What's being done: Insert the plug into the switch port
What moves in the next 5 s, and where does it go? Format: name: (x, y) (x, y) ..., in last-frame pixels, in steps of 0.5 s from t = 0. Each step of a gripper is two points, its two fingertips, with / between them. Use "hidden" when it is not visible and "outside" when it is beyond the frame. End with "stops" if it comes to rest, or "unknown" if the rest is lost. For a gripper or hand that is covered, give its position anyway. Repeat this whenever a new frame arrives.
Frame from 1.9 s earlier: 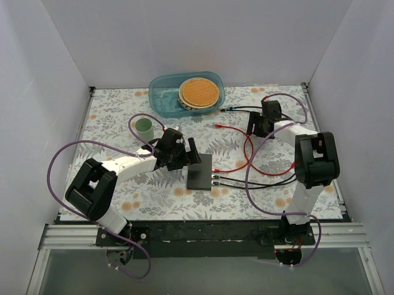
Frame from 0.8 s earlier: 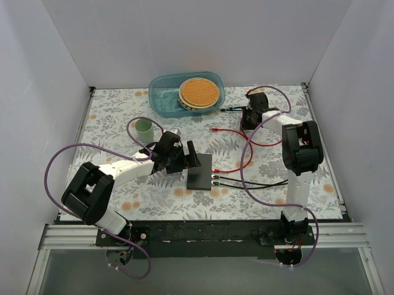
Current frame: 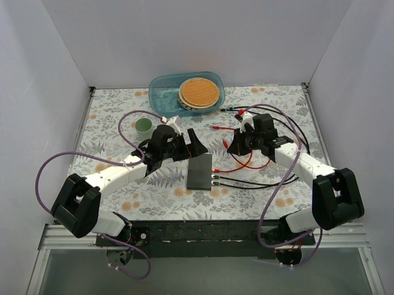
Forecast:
red network cable: (249, 154) (245, 151) (244, 152) (241, 153) (238, 151) (237, 152) (237, 152) (237, 151) (238, 151) (247, 156) (246, 158)
robot's left gripper: (191, 154)/(207, 149) (204, 149)/(215, 145) (214, 144)/(218, 143) (213, 146)/(214, 146) (206, 141)/(207, 140) (204, 141)/(206, 141) (204, 142)/(205, 142) (204, 142)/(205, 142) (187, 147)/(204, 139) (178, 158)/(196, 152) (189, 157)/(206, 151)
robot's right gripper: (228, 150)/(228, 150) (222, 153)/(222, 153) (221, 154)/(221, 154) (219, 156)/(225, 151) (215, 154)/(221, 150) (210, 152)/(216, 148) (206, 153)/(210, 150) (207, 152)/(207, 152) (211, 150)/(211, 150) (226, 161)/(226, 161) (224, 169)/(224, 169)

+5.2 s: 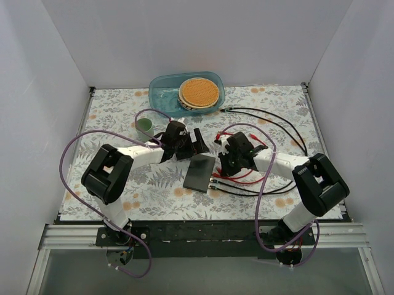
red network cable: (238, 155) (239, 157) (239, 158) (239, 160) (238, 161) (238, 160) (238, 157) (239, 158) (239, 159) (238, 163) (237, 167)
black network cable: (269, 152) (267, 158) (267, 159) (265, 161) (264, 163) (265, 163) (265, 161) (265, 161) (265, 162) (262, 165) (260, 169)
black network cable: (268, 155) (266, 161) (265, 162) (263, 164) (262, 165) (262, 165) (263, 164) (263, 164) (262, 165) (260, 168) (257, 172)

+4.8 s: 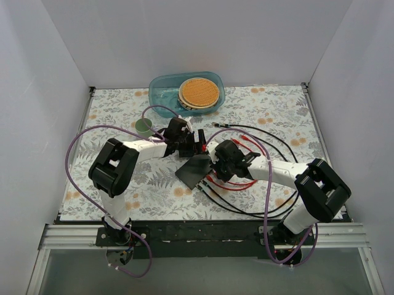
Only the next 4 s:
red network cable: (241, 160) (240, 159) (240, 159) (240, 159) (240, 158) (239, 156) (234, 150) stops
red network cable: (237, 166) (238, 167) (238, 168) (238, 168) (238, 167) (237, 164) (236, 153) (235, 149) (235, 149)
black network cable: (260, 168) (259, 170) (259, 171) (259, 171) (259, 170) (259, 167) (259, 158) (260, 154) (260, 154)
black network cable: (257, 171) (257, 172) (257, 173) (257, 173) (257, 172) (257, 170) (257, 161) (257, 157) (257, 157)
robot's left gripper: (195, 155)/(211, 153) (198, 155)/(211, 154) (198, 155)/(210, 155) (199, 155)/(209, 155) (197, 156)/(207, 155) (194, 155)/(204, 155) (186, 152)/(203, 149) (179, 139)/(197, 133) (155, 136)/(173, 129)
robot's right gripper: (218, 176)/(218, 176) (220, 175)/(220, 175) (222, 173)/(222, 173) (221, 174)/(221, 174) (219, 172)/(219, 172) (216, 171)/(216, 171) (213, 162)/(214, 162) (207, 151)/(221, 140) (229, 148)/(248, 139)

